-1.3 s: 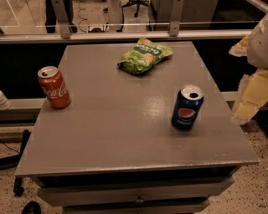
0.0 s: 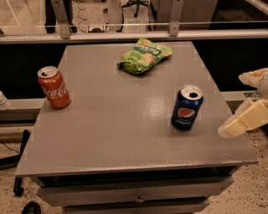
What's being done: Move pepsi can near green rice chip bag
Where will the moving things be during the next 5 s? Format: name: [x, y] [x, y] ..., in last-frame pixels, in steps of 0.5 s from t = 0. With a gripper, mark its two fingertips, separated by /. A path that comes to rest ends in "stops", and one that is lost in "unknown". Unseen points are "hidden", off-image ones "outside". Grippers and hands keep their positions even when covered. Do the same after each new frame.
blue Pepsi can: [187, 108] [187, 108] [187, 108] [186, 108] [183, 110] [188, 96] [197, 84] [193, 72] [189, 56] [186, 43] [180, 41]
robot gripper: [221, 132]/[240, 78] [203, 129]/[228, 85] [183, 125]/[210, 87] [171, 119]/[191, 90] [170, 111]/[181, 96] [177, 97]/[187, 82] [186, 84]/[196, 69] [181, 73]/[191, 58] [178, 56]/[187, 43] [176, 43]/[184, 31] [171, 40]/[179, 29]

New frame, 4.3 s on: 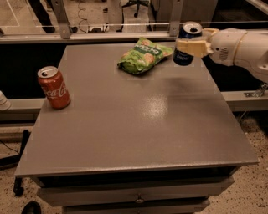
blue Pepsi can: [188, 44] [182, 41] [177, 39] [176, 46] [172, 52] [170, 53] stops
robot gripper: [177, 43]/[186, 32] [172, 41]/[180, 30] [167, 38]/[175, 28] [167, 45]/[175, 35] [163, 51]/[171, 41] [162, 52]/[170, 42] [160, 53]/[169, 43] [159, 59]/[173, 42] [158, 64]/[177, 41] [166, 70]/[189, 44] [179, 78]/[205, 51]

